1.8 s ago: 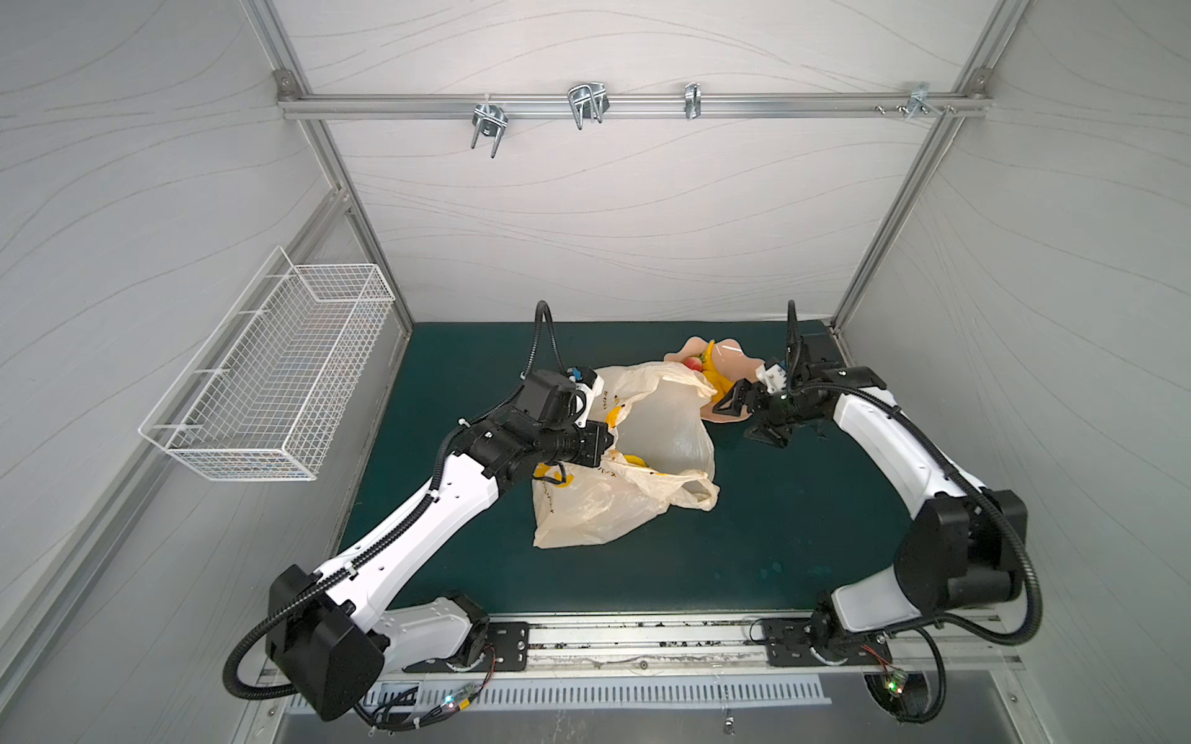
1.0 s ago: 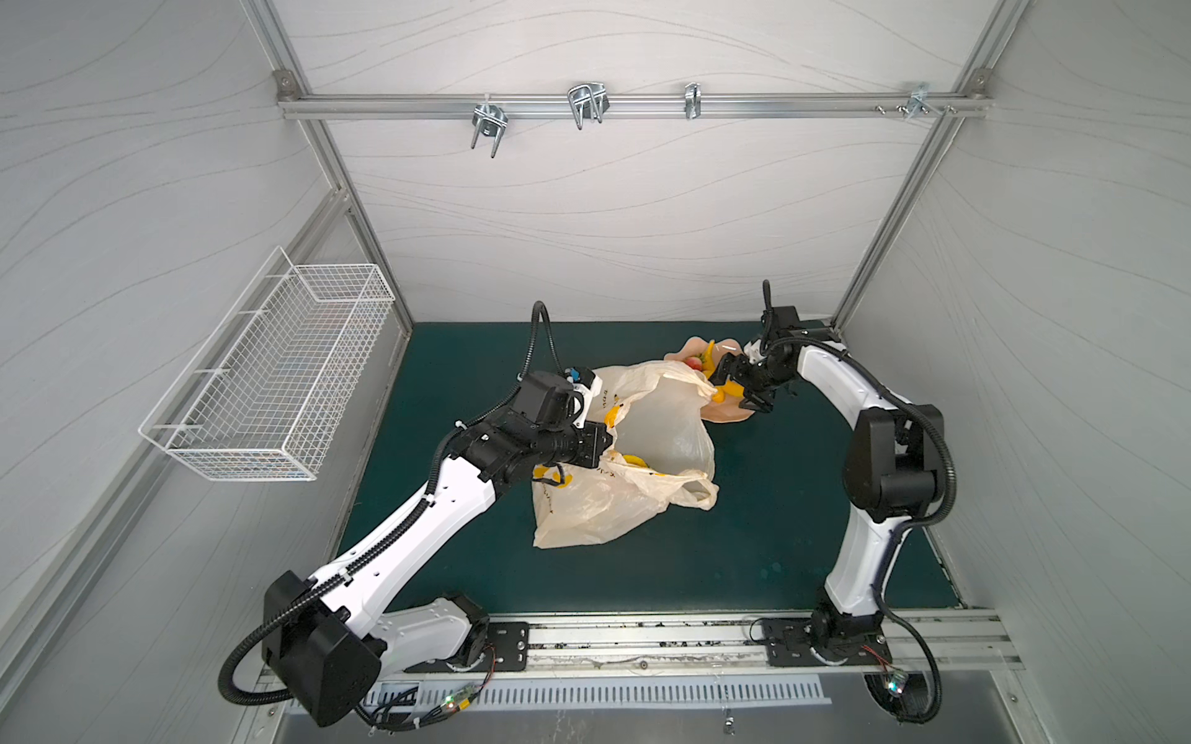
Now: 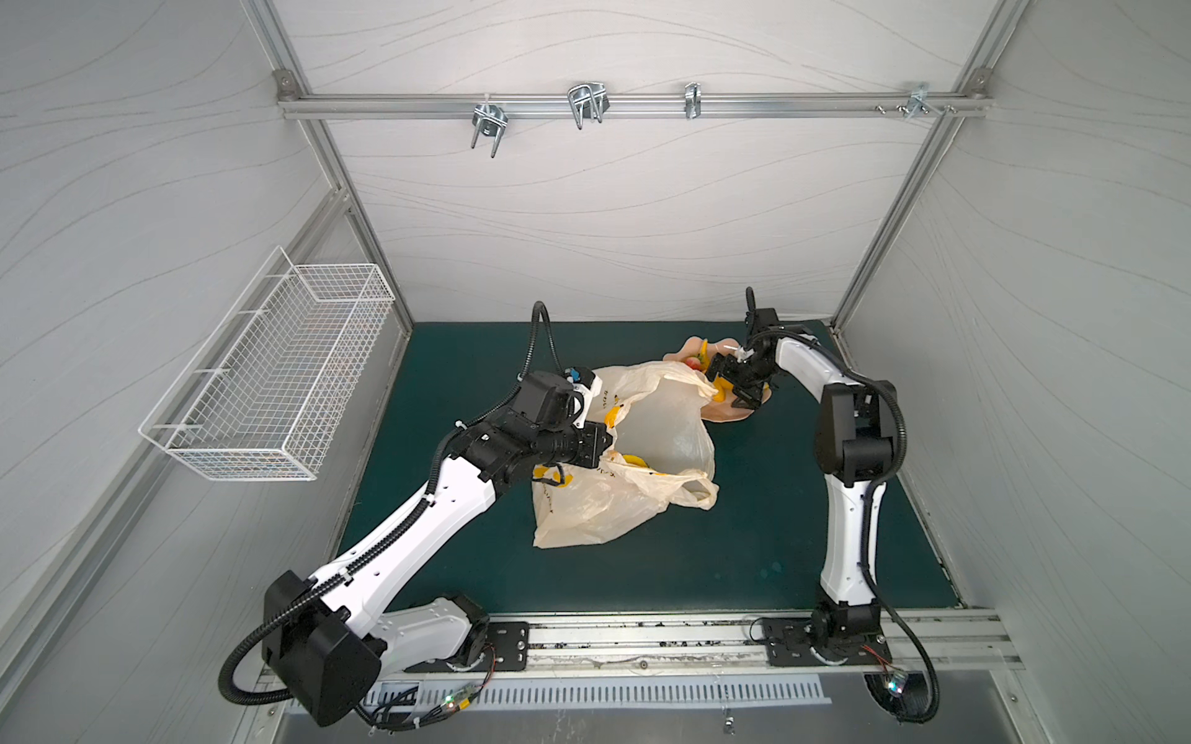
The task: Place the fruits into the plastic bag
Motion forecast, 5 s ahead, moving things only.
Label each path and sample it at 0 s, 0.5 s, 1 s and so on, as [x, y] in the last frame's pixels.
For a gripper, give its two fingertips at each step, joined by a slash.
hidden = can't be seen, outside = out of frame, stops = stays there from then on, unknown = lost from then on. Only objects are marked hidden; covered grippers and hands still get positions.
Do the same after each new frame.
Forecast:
robot's right gripper: [701, 383]/[731, 404] [699, 385]/[727, 404] [702, 386]/[722, 400] [705, 388]/[717, 396] [701, 383]/[724, 399] [705, 372]/[730, 384] [702, 378]/[729, 388] [696, 386]/[724, 395] [700, 388]/[720, 395] [705, 373]/[724, 382] [712, 369]/[731, 380]

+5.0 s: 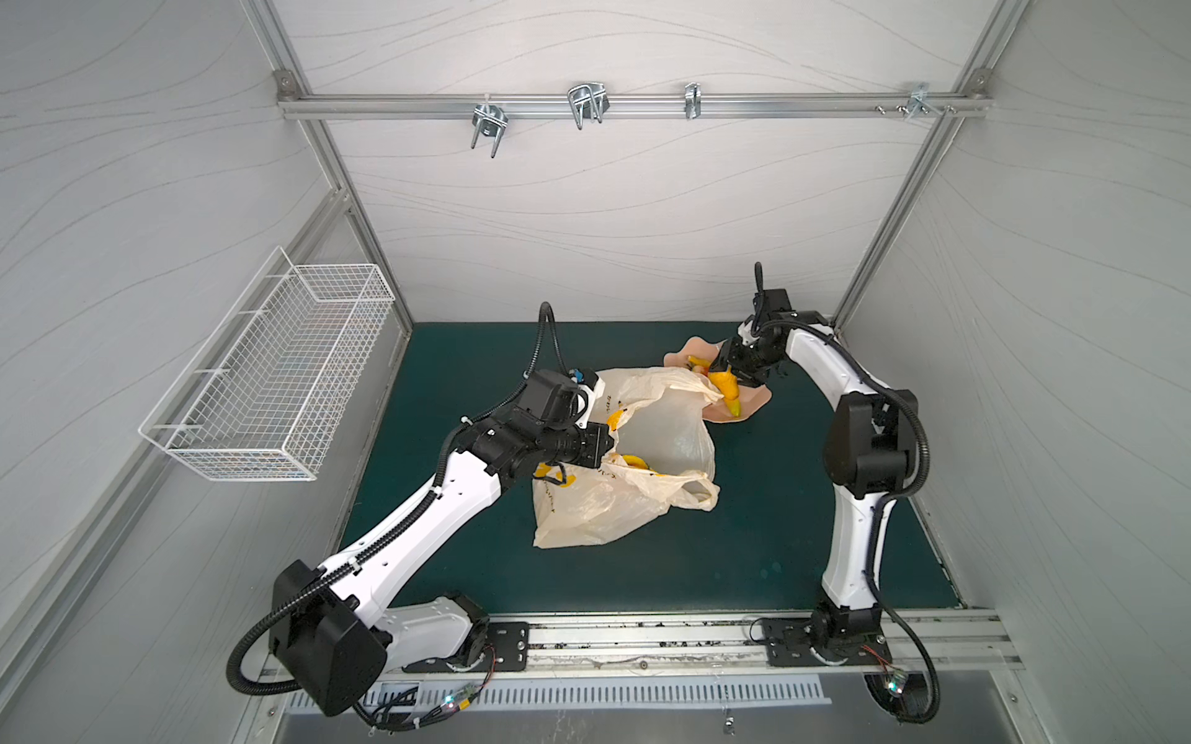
yellow pear: [728, 391] [741, 403] [748, 425] [745, 439] [729, 445] [699, 450] [666, 458] hidden hidden hidden hidden
robot's right gripper: [712, 369]/[731, 380] [729, 384]/[748, 397] [739, 409]/[755, 426] [738, 426]/[752, 445] [724, 422]/[734, 442] [687, 430]/[696, 449] [657, 445]/[668, 464] [625, 456]/[638, 474] [602, 473]/[623, 495] [600, 472]/[628, 500] [618, 454]/[644, 483]

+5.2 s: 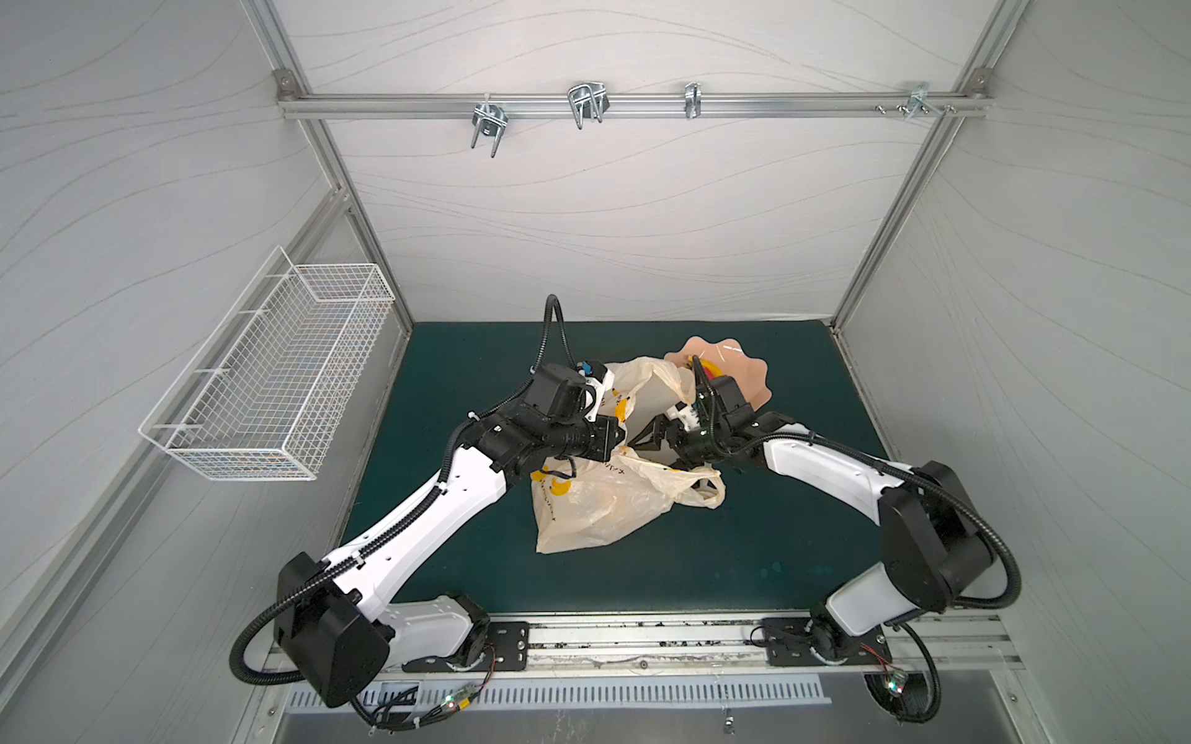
robot's right gripper: [629, 447]/[655, 477] [653, 445]/[678, 476] [678, 443]/[703, 474] [721, 418]/[745, 451] [750, 424]/[781, 455] [759, 418]/[791, 449] [756, 401]/[786, 431] [733, 379]/[759, 395] [725, 387]/[749, 394] [716, 397]/[738, 400] [723, 401]/[737, 401]

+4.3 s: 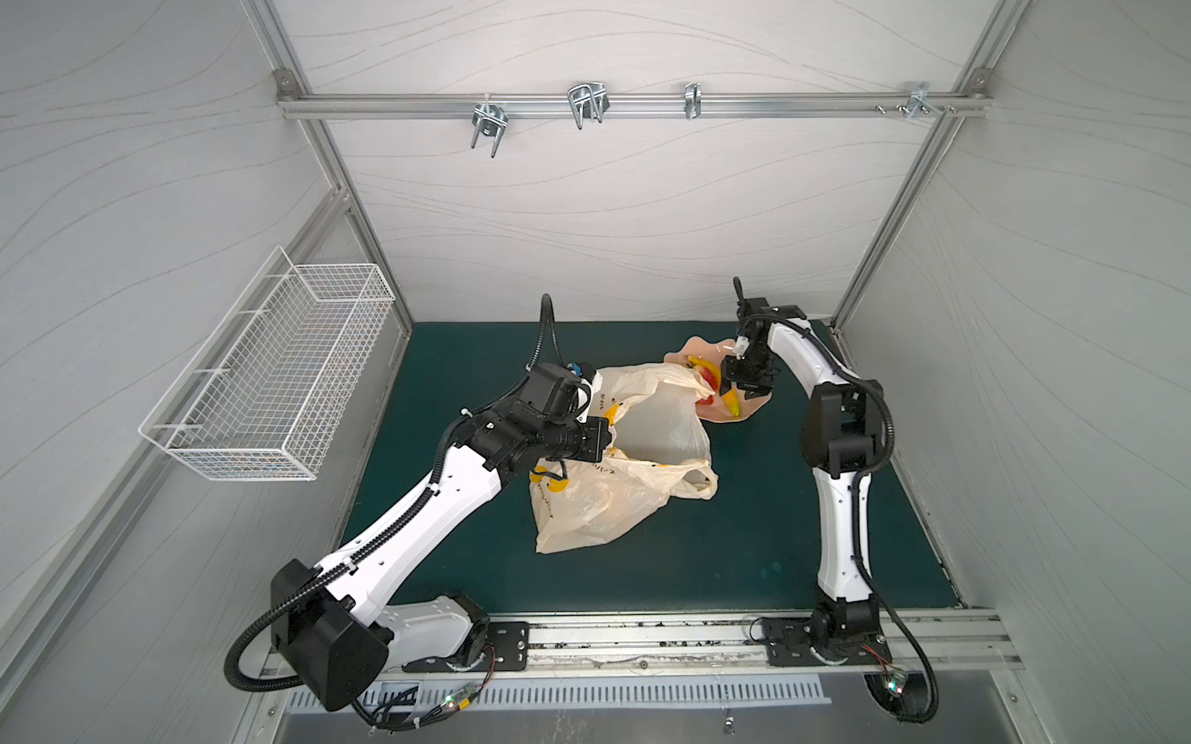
yellow banana: [718, 381] [721, 378] [724, 375] [728, 372] [739, 361] [753, 383] [764, 419] [772, 452] [756, 463] [726, 450] [709, 446]
robot's right gripper: [720, 393]/[744, 397] [719, 401]/[737, 402] [725, 401]/[736, 401] [731, 392]/[742, 392] [741, 382]/[752, 382] [754, 402]/[766, 404] [768, 440]/[780, 443] [771, 476]/[784, 480] [754, 484]/[766, 487] [723, 473]/[734, 474] [707, 468]/[716, 469]

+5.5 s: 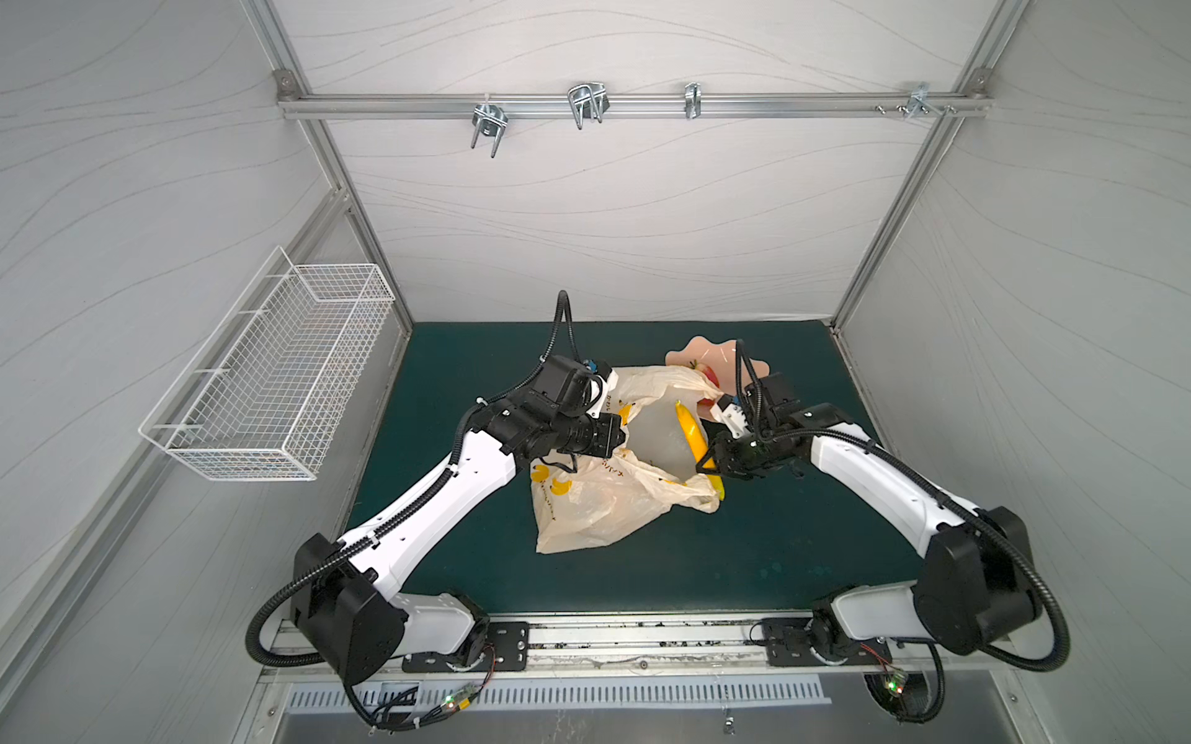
yellow banana: [702, 448] [691, 435] [683, 429] [673, 430] [658, 428] [649, 420] hidden hidden hidden hidden hidden
robot's right gripper: [697, 470]/[706, 472] [688, 460]/[696, 463] [680, 456]/[687, 460] [674, 457]/[681, 462] [654, 463]/[660, 468] [614, 472]/[621, 477] [593, 474]/[606, 484] [591, 466]/[616, 485] [615, 459]/[642, 480] [630, 458]/[658, 479] [647, 453]/[675, 473]

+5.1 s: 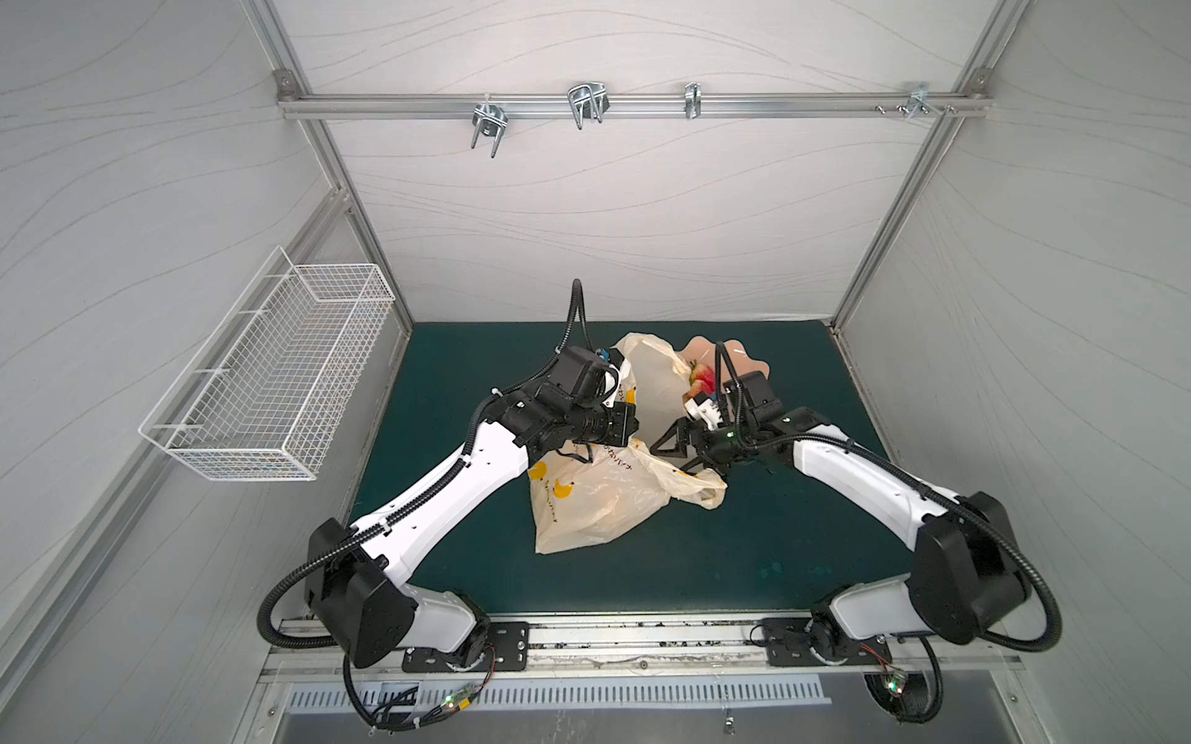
robot's right gripper: [652, 451]/[679, 472] [675, 442]/[703, 464] [695, 428]/[724, 453] [708, 401]/[739, 423] [711, 390]/[746, 407] [712, 390]/[746, 406] [708, 387]/[743, 402] [697, 379]/[730, 394] [684, 377]/[714, 390] [680, 384]/[706, 395] [686, 388]/[704, 396]

